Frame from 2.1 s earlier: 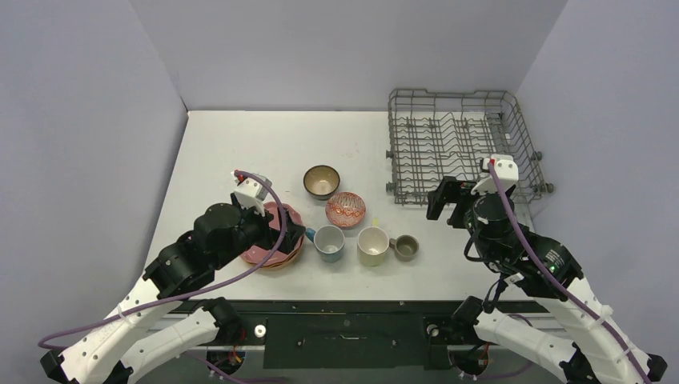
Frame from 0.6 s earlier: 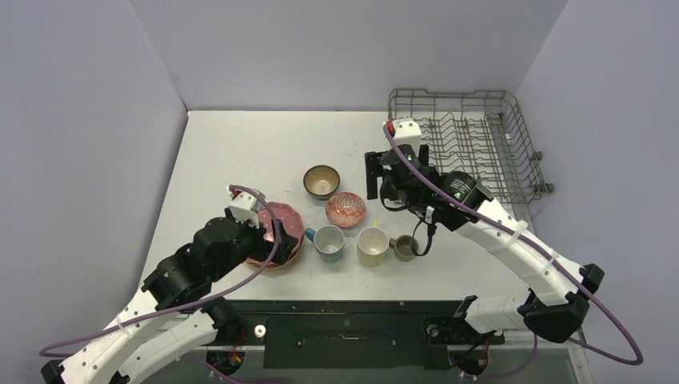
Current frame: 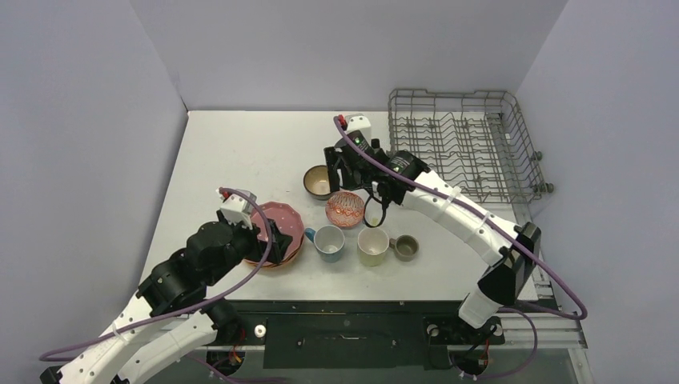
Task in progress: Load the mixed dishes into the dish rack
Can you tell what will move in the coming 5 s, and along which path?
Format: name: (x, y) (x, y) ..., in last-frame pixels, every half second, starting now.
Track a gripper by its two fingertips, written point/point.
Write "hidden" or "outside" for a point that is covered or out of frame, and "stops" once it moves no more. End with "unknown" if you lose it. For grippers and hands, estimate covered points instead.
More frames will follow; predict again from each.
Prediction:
brown bowl with cream interior: (321, 181) (321, 181) (321, 181) (321, 181) (321, 181) (320, 181) (320, 178) (327, 177) (348, 183) (383, 198) (416, 221)
right gripper: (333, 191)/(355, 191) (330, 183)/(349, 184) (330, 182)/(347, 184) (330, 182)/(344, 184) (332, 183)/(342, 183) (334, 182)/(340, 182) (335, 179)/(341, 179) (344, 179)/(349, 179) (366, 186)/(371, 186) (402, 207)/(407, 207) (434, 231)/(439, 232)

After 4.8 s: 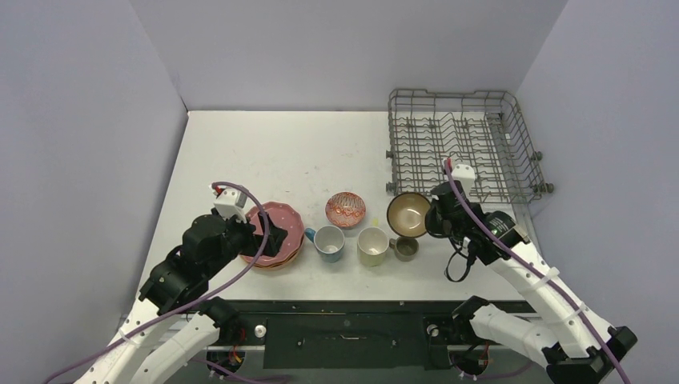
brown bowl with cream interior: (410, 214) (431, 235) (440, 244) stops
right gripper: (428, 225)/(433, 225) (447, 245)/(452, 246) (453, 253)/(458, 255) (453, 255)/(458, 257) (451, 254)/(460, 259) (449, 249)/(461, 258) (445, 229)/(459, 243) (412, 214)/(429, 225) (378, 214)/(397, 220) (372, 229)/(390, 232) (377, 241)/(392, 242)

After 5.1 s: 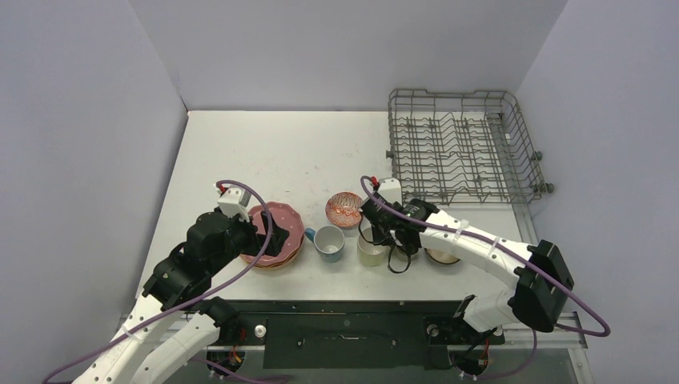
pale yellow mug: (372, 245) (370, 245) (373, 247) (389, 256) (397, 263) stops
right gripper: (378, 243)/(392, 244) (380, 245)/(387, 246) (383, 247)/(389, 248) (400, 257)/(405, 258) (409, 267)/(414, 268) (409, 269)/(416, 270) (406, 261)/(419, 265) (393, 244)/(409, 249) (374, 226)/(392, 230) (356, 218)/(373, 220) (353, 215)/(369, 217)

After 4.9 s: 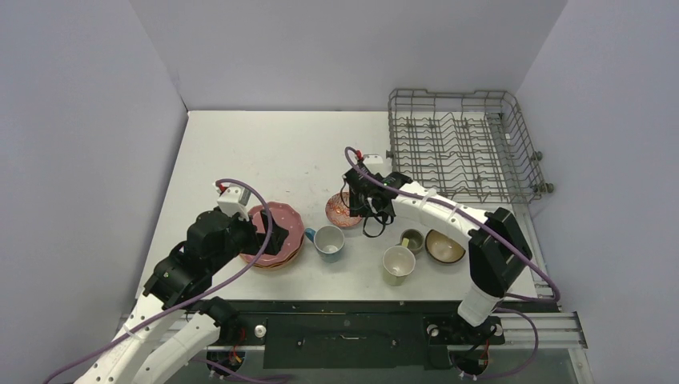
red patterned bowl: (345, 210) (345, 210) (345, 211) (346, 213) (354, 220) (365, 230) (363, 239) stops
right gripper: (353, 215)/(369, 217) (354, 215)/(367, 217) (358, 216)/(365, 217) (360, 216)/(366, 217) (369, 223)/(374, 224) (379, 231)/(385, 232) (378, 240)/(383, 241) (379, 246)/(387, 246) (380, 237)/(394, 238) (377, 208)/(395, 210) (379, 186)/(396, 188)

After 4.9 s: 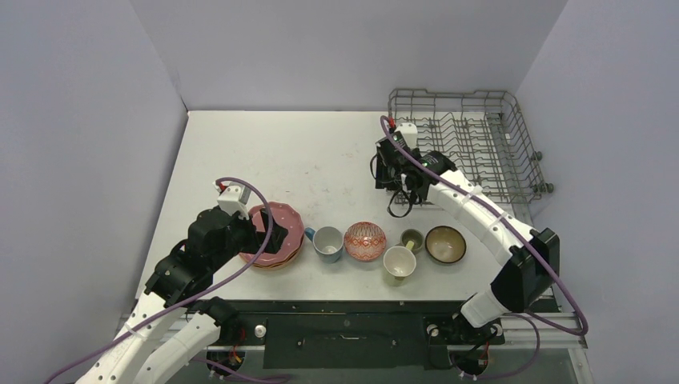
grey wire dish rack: (463, 146) (463, 146) (463, 146) (463, 146) (463, 146) (463, 146) (450, 148) (436, 150) (423, 152) (405, 149) (386, 147)
right gripper: (379, 188)/(396, 190) (384, 172)/(401, 174) (383, 167)/(400, 169) (383, 169)/(398, 170) (387, 168)/(396, 169) (387, 167)/(395, 168) (373, 167)/(381, 168) (358, 167)/(366, 168) (344, 167)/(351, 168) (327, 168)/(335, 169) (311, 169)/(319, 170)

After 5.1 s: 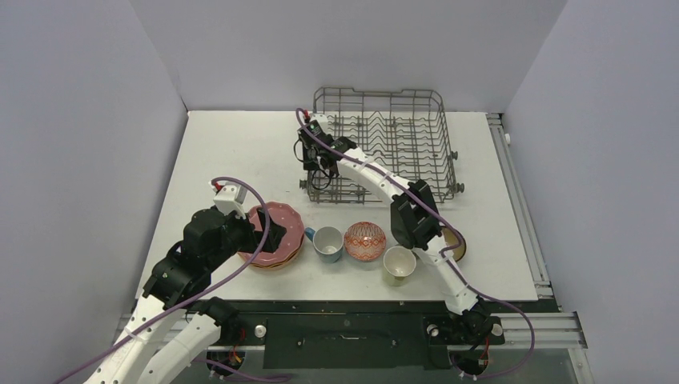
grey wire dish rack: (381, 146) (368, 146) stops
left gripper: (285, 230)/(262, 209) (285, 230)/(262, 209) (285, 230)/(262, 209) (285, 230)/(262, 209) (286, 229)/(263, 208) (288, 228)/(266, 206) (293, 230)/(272, 206) (297, 232)/(278, 207) (299, 234)/(281, 207) stops
right gripper: (307, 170)/(314, 171) (295, 172)/(302, 173) (289, 171)/(300, 172) (280, 167)/(298, 169) (295, 162)/(314, 166) (341, 180)/(361, 182) (392, 202)/(412, 206) (433, 223)/(449, 232) (448, 237)/(463, 248) (451, 246)/(466, 259) (449, 247)/(466, 262)

